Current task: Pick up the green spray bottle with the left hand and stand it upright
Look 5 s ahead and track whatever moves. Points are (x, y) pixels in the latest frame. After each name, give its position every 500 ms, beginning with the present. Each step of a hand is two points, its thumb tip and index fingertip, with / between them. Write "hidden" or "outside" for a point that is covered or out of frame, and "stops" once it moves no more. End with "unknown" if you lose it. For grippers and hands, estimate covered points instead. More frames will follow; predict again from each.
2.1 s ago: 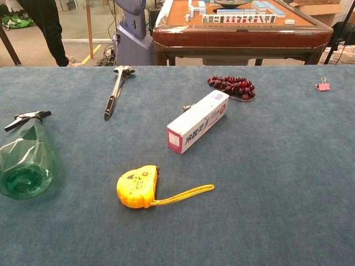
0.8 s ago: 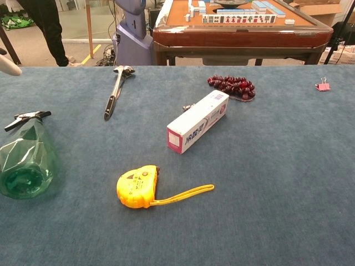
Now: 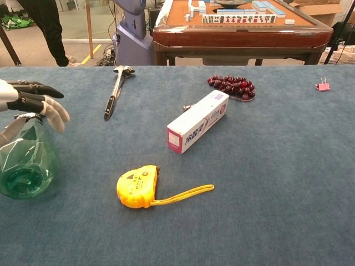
green spray bottle: (27, 158) (21, 152) (19, 139) (18, 131) (17, 127) (17, 126) (17, 126) (17, 126) (17, 126) (19, 126) (23, 126)
left robot hand: (23, 121)/(60, 129) (7, 150)/(36, 159) (0, 145)/(9, 152) (0, 133)/(0, 139) outside (27, 80)/(37, 87) (61, 85)/(46, 86) (59, 95)/(36, 84) (53, 102)/(26, 93) (64, 111)/(37, 104) (68, 120)/(46, 106)

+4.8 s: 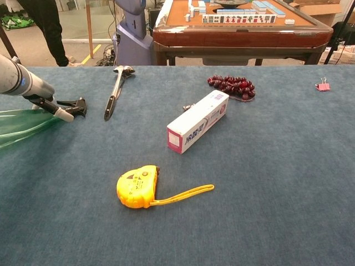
green spray bottle: (22, 126) (24, 126) (24, 126) (23, 123) (23, 116) (30, 107) (43, 84) (68, 72) (75, 72) (79, 69) (76, 68)
left robot hand: (72, 119)/(49, 106) (63, 120)/(41, 105) (54, 130)/(39, 109) (54, 120)/(43, 104) (53, 111)/(47, 94) (62, 86)/(55, 71) (55, 44)/(49, 30) (52, 19)/(45, 6) (62, 38)/(55, 17) (66, 50)/(55, 23) (62, 40)/(52, 20)

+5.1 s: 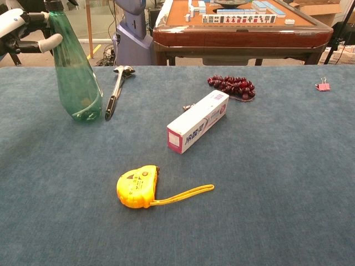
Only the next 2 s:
left robot hand: (60, 38)/(52, 18) (51, 30)/(48, 16) (40, 31)/(40, 11) (15, 47)/(28, 23) outside

